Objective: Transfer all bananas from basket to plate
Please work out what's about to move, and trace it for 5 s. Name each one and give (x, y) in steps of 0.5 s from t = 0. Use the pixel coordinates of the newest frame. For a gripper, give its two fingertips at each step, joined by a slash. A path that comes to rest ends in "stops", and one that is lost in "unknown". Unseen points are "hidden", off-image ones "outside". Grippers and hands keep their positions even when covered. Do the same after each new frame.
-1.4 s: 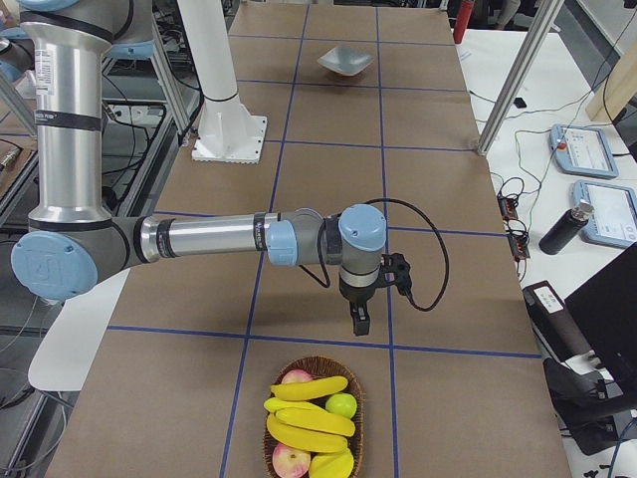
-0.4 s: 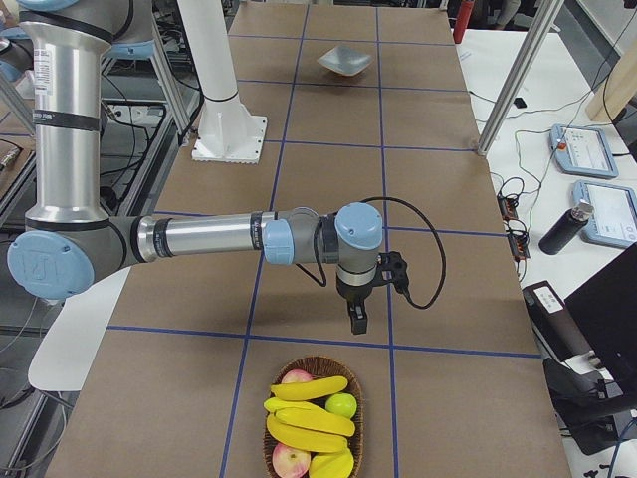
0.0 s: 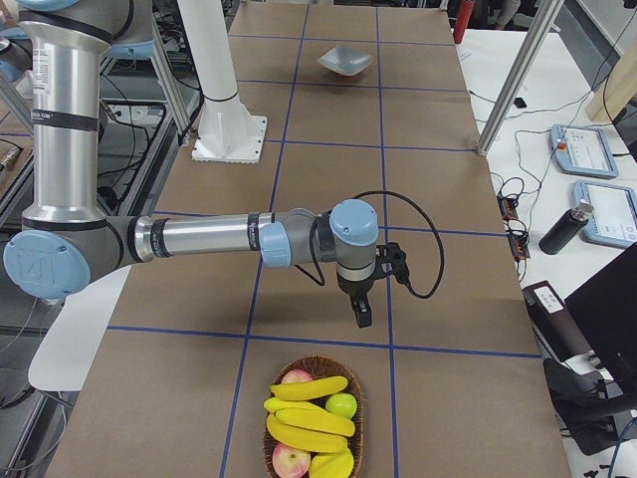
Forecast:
small yellow banana: (310, 388) (310, 388) (310, 388) (310, 388) (310, 388) (311, 388) (312, 388) (315, 382) (334, 351) (351, 319) (371, 269)
robot's left gripper: outside/(346, 1) outside/(346, 1) outside/(345, 1) outside/(344, 2) outside/(343, 2) outside/(343, 2) outside/(343, 2) outside/(340, 2) outside/(340, 3) outside outside
robot's right gripper: (352, 290)/(361, 323) (336, 293)/(347, 326) (314, 332)/(326, 366) (322, 356)/(336, 390) (328, 366)/(343, 402) (315, 373)/(328, 408) (311, 381)/(320, 405) (325, 375)/(332, 392) (339, 351)/(347, 368) (362, 298)/(372, 313) (395, 246)/(402, 261)

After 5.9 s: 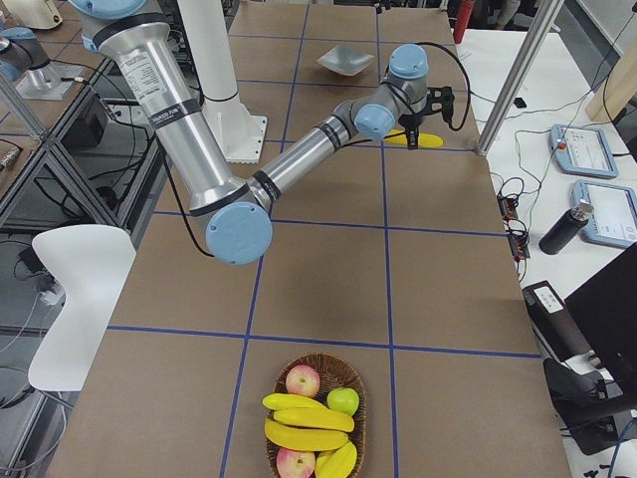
small yellow banana: (413, 139) (408, 118) (397, 97) (386, 84) (377, 73) (367, 62) (365, 60) (365, 60) (363, 59) (361, 57) (357, 53)
robot's left gripper: (388, 12)/(379, 15) (381, 38)/(375, 37) (362, 52)/(353, 47) (355, 58)/(344, 51) (349, 60)/(338, 53) (343, 63)/(336, 59) (339, 64)/(333, 60) (339, 65)/(329, 58) (334, 67)/(328, 63) stops
robot's right gripper: (413, 137)/(413, 150) (401, 103)/(399, 115) (386, 83)/(384, 95) (374, 68)/(373, 79) (363, 61)/(363, 73) (359, 58)/(359, 70) (358, 57)/(358, 69) (358, 56)/(358, 68) (357, 52)/(357, 64) (358, 48)/(359, 66) (365, 50)/(367, 76)

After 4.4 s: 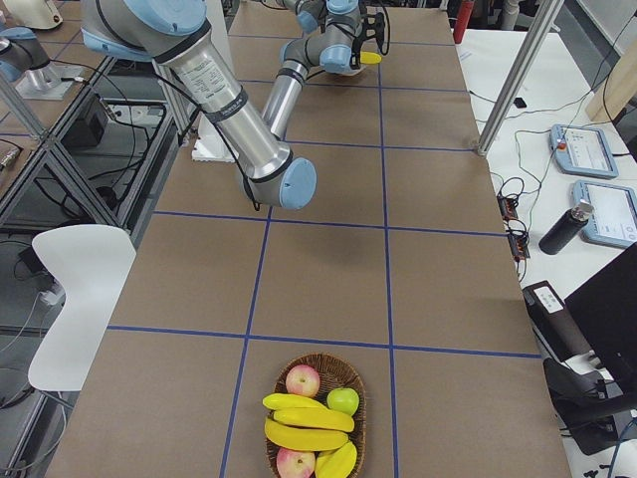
small yellow banana: (362, 58) (358, 54) (354, 50) (352, 48) (352, 49) (353, 50) (353, 53) (352, 56) stops
robot's left gripper: (334, 67)/(328, 63) (334, 68)/(329, 65) (337, 59)/(333, 58) (333, 58)/(329, 59) (332, 60)/(328, 62) (337, 58)/(332, 60) (343, 53)/(337, 56) (356, 37)/(347, 41) (363, 30)/(353, 34) stops
robot's right gripper: (358, 52)/(358, 66) (362, 41)/(364, 67) (375, 92)/(377, 116) (380, 136)/(386, 159) (383, 169)/(393, 193) (387, 189)/(399, 213) (385, 199)/(399, 224) (377, 227)/(392, 253) (353, 286)/(368, 316) (352, 356)/(367, 394) (350, 383)/(364, 423)

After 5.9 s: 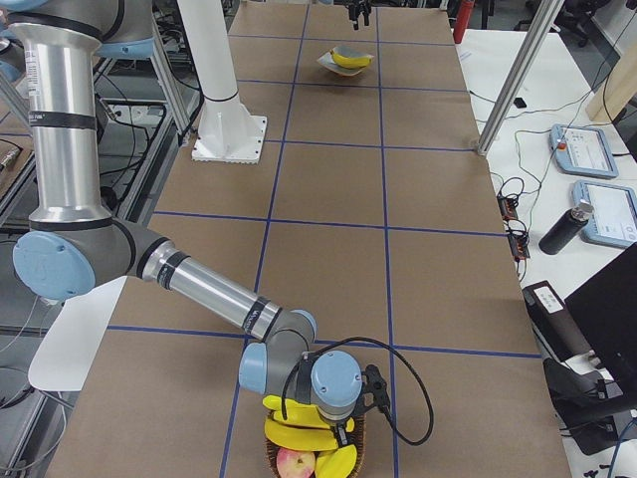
long yellow banana: (315, 418) (312, 421) (314, 421) (323, 413) (333, 406) (348, 365) (374, 298) (399, 231) (407, 169) (407, 129) (392, 103)
robot's left gripper: (366, 29)/(356, 33) (366, 29)/(356, 33) (366, 29)/(356, 33) (366, 29)/(356, 33) (365, 29)/(355, 33) (365, 29)/(355, 33) (367, 29)/(357, 33) (375, 33)/(367, 35) (379, 35)/(373, 35) (379, 34)/(375, 32) (374, 41)/(370, 36)
robot's right gripper: (330, 402)/(339, 434) (325, 408)/(334, 438) (327, 411)/(333, 428) (336, 403)/(342, 420) (348, 392)/(355, 409) (363, 355)/(369, 372) (392, 301)/(397, 317) (415, 227)/(417, 240) (421, 165)/(421, 177) (413, 123)/(411, 135) (400, 92)/(397, 103)

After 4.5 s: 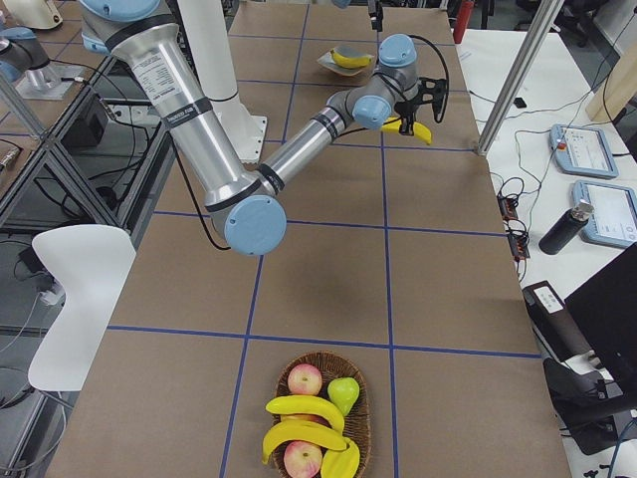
long yellow banana: (407, 128) (392, 102) (377, 76) (370, 64) (364, 56) (360, 51) (358, 50) (355, 47) (352, 44) (348, 41) (355, 40)
robot's left gripper: (379, 35)/(375, 32) (373, 41)/(369, 36) (367, 43)/(363, 35) (359, 45)/(354, 37) (341, 54)/(334, 45) (336, 57)/(328, 46) (333, 56)/(328, 50) (332, 56)/(329, 52) (335, 58)/(332, 55) (340, 50)/(337, 49) (341, 44)/(338, 45)
robot's right gripper: (412, 122)/(410, 134) (400, 91)/(397, 103) (381, 69)/(378, 80) (363, 54)/(362, 66) (361, 48)/(360, 60) (360, 45)/(359, 57) (360, 44)/(359, 56) (363, 35)/(363, 52) (376, 49)/(375, 76) (393, 101)/(393, 125) (399, 142)/(404, 164)

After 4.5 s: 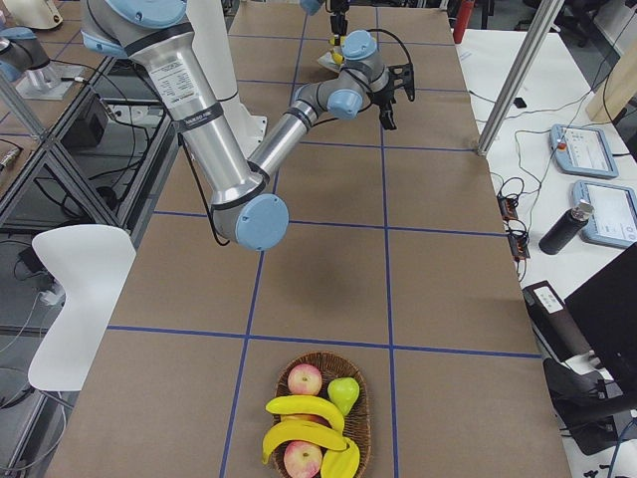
long yellow banana: (348, 41) (355, 39) (361, 38) (364, 37) (360, 42) (349, 57) stops
robot's left gripper: (340, 50)/(337, 49) (342, 44)/(338, 45) (348, 44)/(344, 47) (352, 42)/(348, 45) (349, 45)/(345, 48) (346, 48)/(338, 53) (346, 46)/(334, 51) (349, 43)/(337, 47) stops
robot's right gripper: (393, 102)/(393, 126) (399, 143)/(404, 165) (403, 175)/(413, 197) (405, 191)/(417, 214) (404, 195)/(416, 219) (403, 196)/(416, 221) (403, 197)/(415, 221) (400, 210)/(412, 236) (379, 268)/(395, 297) (349, 353)/(368, 389) (332, 405)/(344, 446)

